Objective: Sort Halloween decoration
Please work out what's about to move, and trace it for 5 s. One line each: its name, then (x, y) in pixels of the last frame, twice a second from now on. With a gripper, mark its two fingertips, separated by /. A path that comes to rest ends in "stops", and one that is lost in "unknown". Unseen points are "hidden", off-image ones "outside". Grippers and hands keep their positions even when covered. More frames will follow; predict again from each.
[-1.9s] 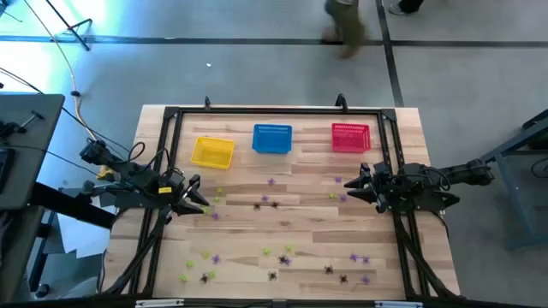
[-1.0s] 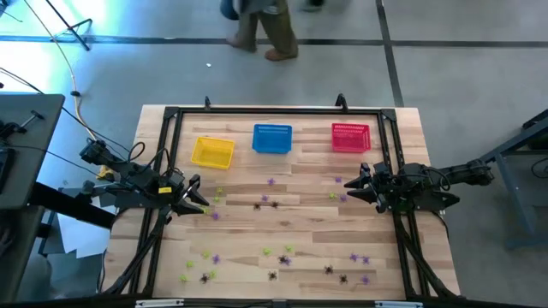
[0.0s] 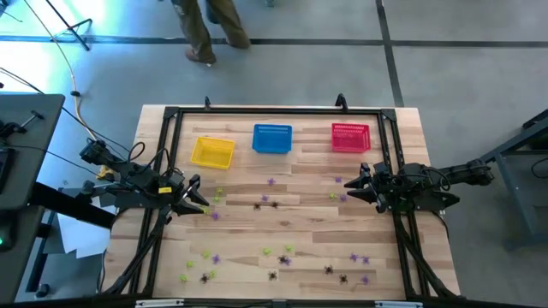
robot's right gripper: (347, 193)/(344, 187) (347, 193)/(344, 187) (347, 193)/(344, 187) (347, 193)/(344, 187) (347, 193)/(344, 187) (347, 193)/(344, 187) (347, 193)/(344, 187) (347, 193)/(344, 187) (347, 193)/(344, 187) (345, 183)/(344, 177) (346, 171)/(345, 167)

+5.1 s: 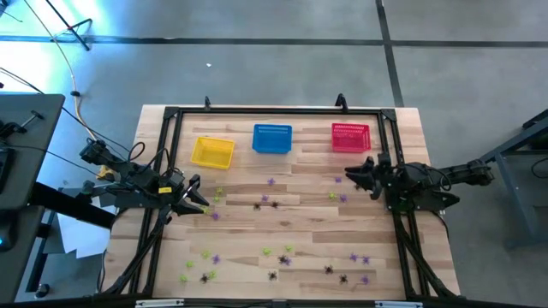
robot's right gripper: (345, 175)/(344, 171) (349, 180)/(351, 177) (353, 190)/(358, 185) (355, 187)/(361, 182) (356, 187)/(361, 181) (357, 186)/(358, 186) (360, 187)/(360, 187) (351, 168)/(351, 168) (352, 135)/(352, 135) (353, 131)/(353, 131) (351, 131)/(355, 130)

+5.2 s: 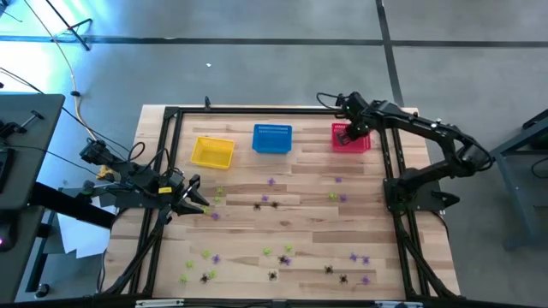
purple toy spider: (338, 180) hidden hidden hidden hidden hidden hidden hidden hidden hidden (274, 145)
robot's right gripper: (348, 137)/(352, 135) (338, 177)/(341, 173) (337, 182)/(340, 180) (340, 183)/(343, 180) (338, 183)/(338, 183) (304, 158)/(304, 158) (280, 144)/(280, 144) (277, 139)/(277, 139) (278, 141)/(282, 137) (282, 182)/(284, 177) (275, 197)/(277, 192)

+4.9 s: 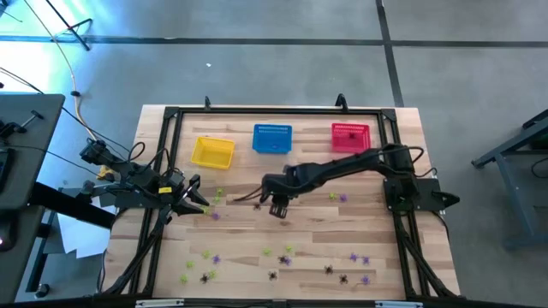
robot's right gripper: (275, 198)/(277, 192) (275, 204)/(278, 199) (274, 207)/(277, 203) (275, 207)/(275, 207) (286, 193)/(286, 193) (284, 203)/(284, 203) (280, 212)/(280, 212) (280, 211)/(280, 211) (280, 207)/(280, 207) (275, 213)/(279, 205) (276, 216)/(280, 209)

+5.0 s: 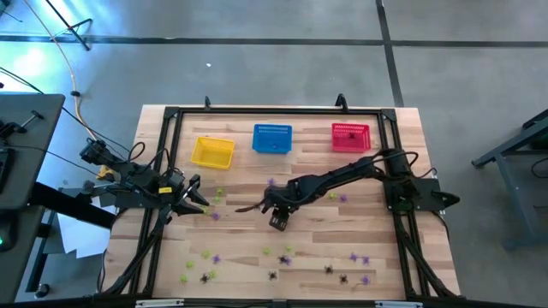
robot's left gripper: (208, 206)/(204, 212) (208, 206)/(204, 212) (208, 206)/(204, 212) (208, 206)/(204, 212) (208, 206)/(204, 212) (208, 206)/(204, 212) (208, 206)/(204, 212) (208, 206)/(204, 212) (209, 203)/(205, 209) (210, 163)/(211, 168) (210, 164)/(211, 169)
robot's right gripper: (276, 216)/(280, 209) (279, 213)/(281, 209) (284, 208)/(284, 208) (321, 178)/(321, 178) (342, 147)/(342, 147) (345, 143)/(345, 143) (341, 144)/(346, 140) (340, 133)/(344, 129) (318, 132)/(322, 126) (321, 153)/(326, 146) (324, 153)/(328, 146)

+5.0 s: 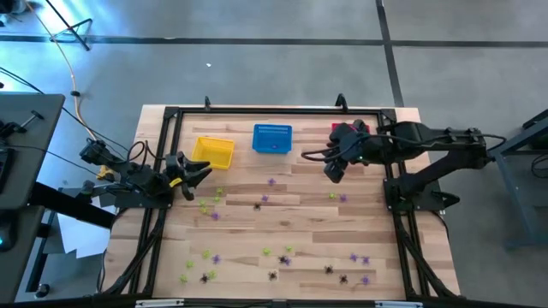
black toy spider: (257, 206) (257, 206) (257, 206) (257, 206) (257, 206) hidden hidden hidden hidden hidden (283, 172)
robot's left gripper: (210, 164)/(211, 169) (211, 168)/(211, 173) (218, 179)/(217, 186) (242, 189)/(244, 195) (252, 197)/(253, 203) (259, 207)/(260, 214) (257, 201)/(257, 209) (255, 202)/(256, 208) (255, 206)/(255, 206) (262, 201)/(262, 201) (281, 171)/(281, 171)
robot's right gripper: (324, 153)/(328, 146) (325, 154)/(330, 147) (324, 166)/(329, 160) (343, 165)/(349, 160) (347, 175)/(352, 168) (347, 175)/(352, 169) (347, 175)/(352, 169) (347, 175)/(352, 168) (347, 175)/(352, 168) (347, 175)/(352, 168) (355, 170)/(360, 163)

